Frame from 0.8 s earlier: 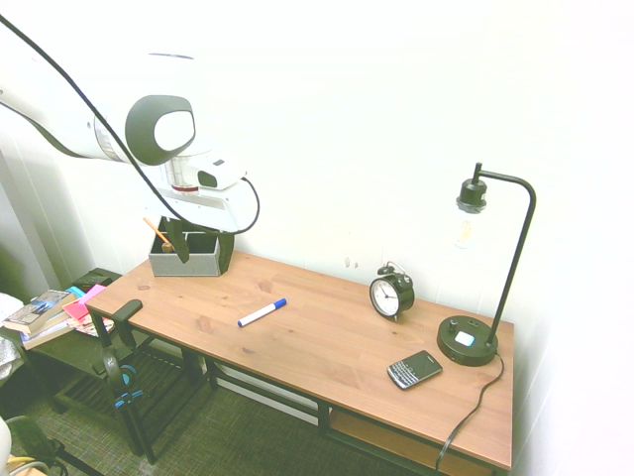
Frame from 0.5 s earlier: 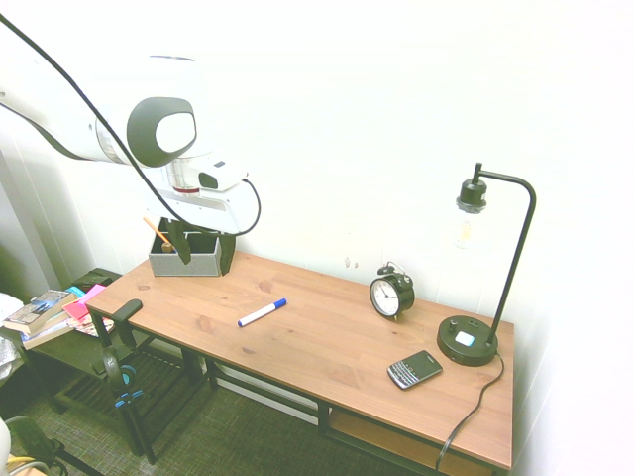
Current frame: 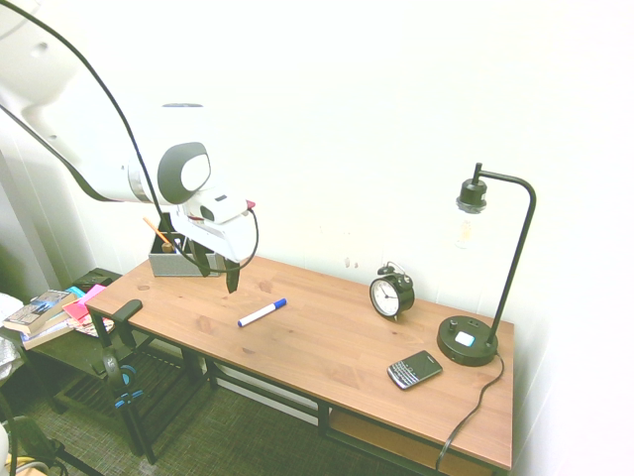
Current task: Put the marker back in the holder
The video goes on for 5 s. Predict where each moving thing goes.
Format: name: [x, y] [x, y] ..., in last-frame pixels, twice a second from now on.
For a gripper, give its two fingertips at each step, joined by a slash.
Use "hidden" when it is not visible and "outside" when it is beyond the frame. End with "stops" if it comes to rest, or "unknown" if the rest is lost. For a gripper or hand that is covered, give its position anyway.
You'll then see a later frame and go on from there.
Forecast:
white marker with blue cap: [263, 312] [263, 312] [263, 312] [262, 312] [260, 311] [238, 282] [193, 226] [180, 227] [185, 248] [190, 248] [196, 255]
gripper: [233, 290]/[210, 274] [242, 311]/[222, 293] [253, 322]/[235, 304] [256, 318]/[243, 305] [255, 316]/[248, 308] [244, 292]/[242, 290] [179, 216]/[178, 214] [170, 228]/[169, 226] [182, 250]/[181, 248] [185, 246]/[185, 243] [187, 248]/[183, 238]

